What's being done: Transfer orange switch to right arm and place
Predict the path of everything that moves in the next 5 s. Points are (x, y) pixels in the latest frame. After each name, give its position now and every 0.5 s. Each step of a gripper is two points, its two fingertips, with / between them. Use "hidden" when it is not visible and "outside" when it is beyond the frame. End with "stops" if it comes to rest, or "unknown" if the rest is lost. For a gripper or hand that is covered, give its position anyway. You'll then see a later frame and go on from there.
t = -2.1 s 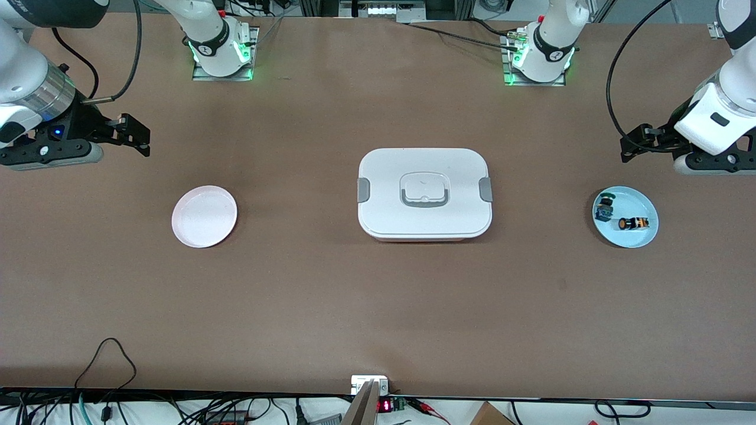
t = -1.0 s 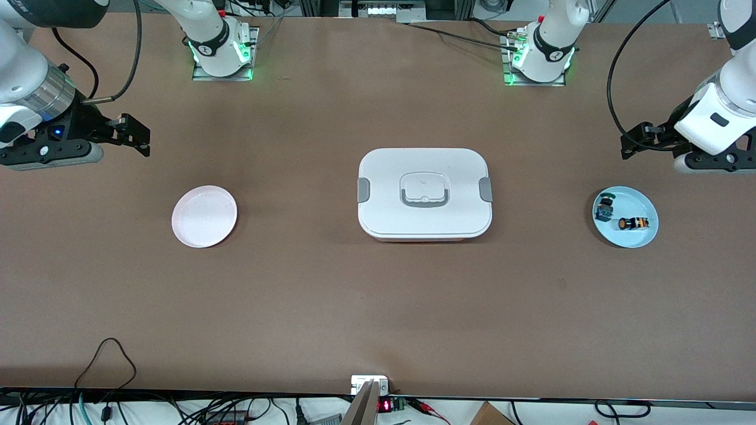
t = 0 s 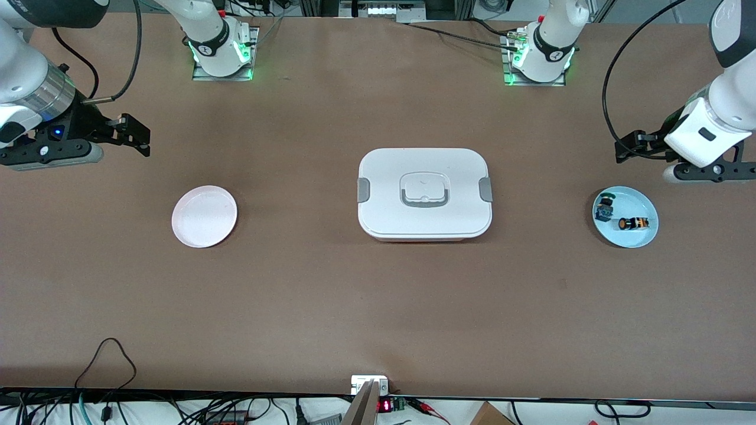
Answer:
orange and black switch: (634, 223) (634, 223) (634, 223) (634, 223) (634, 223) (634, 223) (634, 222) (635, 221) (644, 217) (645, 214) (612, 216)
robot's left gripper: (618, 159)/(664, 158) (619, 159)/(663, 158) (622, 179)/(660, 174) (629, 218)/(663, 213) (633, 233)/(665, 231) (623, 229)/(654, 227) (619, 225)/(649, 224) (619, 223)/(641, 222) (638, 220)/(662, 220) (636, 211)/(660, 213) (599, 210)/(617, 221)

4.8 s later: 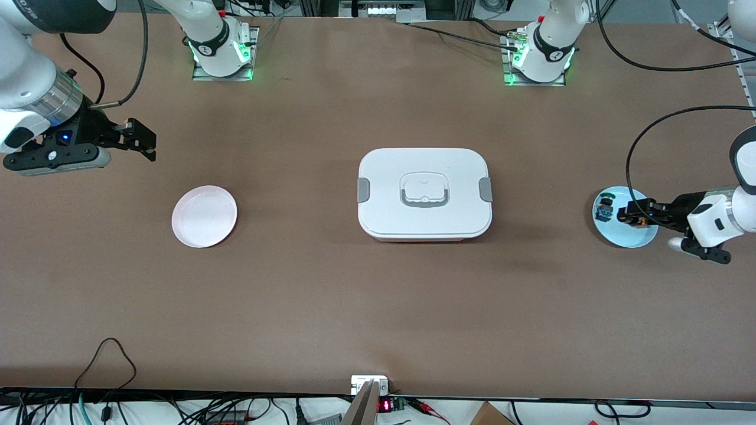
orange and black switch: (632, 216) (580, 216) (528, 216) (473, 210) (417, 199) (378, 183) (373, 180) (367, 177) (364, 176) stops
robot's left gripper: (618, 213)/(639, 221) (574, 205)/(586, 224) (522, 198)/(521, 228) (473, 191)/(468, 222) (408, 180)/(407, 212) (369, 167)/(371, 199) (364, 165)/(366, 197) (358, 161)/(360, 193) (358, 161)/(360, 193) (358, 162)/(360, 194) (361, 156)/(364, 199)
robot's right gripper: (105, 164)/(152, 158) (95, 175)/(141, 171) (108, 164)/(153, 155) (182, 151)/(207, 134) (256, 165)/(264, 148) (305, 179)/(301, 158) (340, 175)/(334, 154) (359, 180)/(357, 160) (368, 182)/(368, 168) (370, 181)/(370, 173) (370, 181)/(370, 174)

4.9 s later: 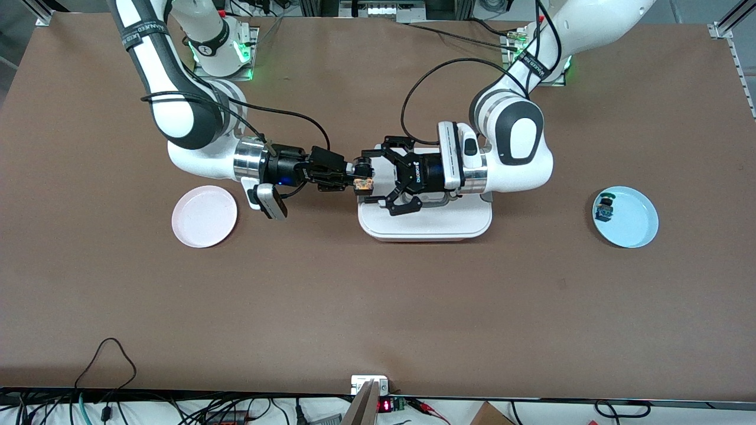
orange and black switch: (364, 176) (331, 181) (276, 182) (203, 177) (168, 174) (119, 176) (121, 178) (154, 193) (183, 206) (191, 213) (196, 220)
robot's left gripper: (361, 157)/(364, 198) (370, 163)/(374, 206) (410, 169)/(410, 214) (435, 172)/(433, 215) (453, 178)/(454, 218) (491, 177)/(496, 213) (524, 172)/(541, 205) (565, 166)/(598, 194) (610, 161)/(659, 175) (637, 160)/(688, 161) (628, 161)/(677, 164)
robot's right gripper: (370, 181)/(370, 174) (354, 188)/(354, 181) (286, 189)/(282, 183) (213, 180)/(208, 174) (170, 178)/(174, 174) (113, 179)/(126, 179) (111, 177)/(126, 177) (141, 195)/(154, 195) (179, 208)/(190, 209) (192, 221)/(202, 222) (189, 223)/(203, 223)

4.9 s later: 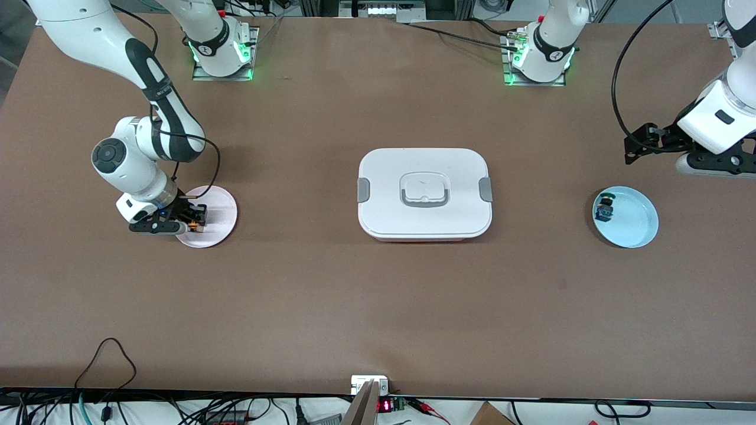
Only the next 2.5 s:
robot's right gripper: (190, 223)/(202, 223) (158, 215)/(191, 215) (107, 180)/(148, 178) (79, 158)/(125, 156) (85, 154)/(131, 151) (92, 151)/(136, 148)

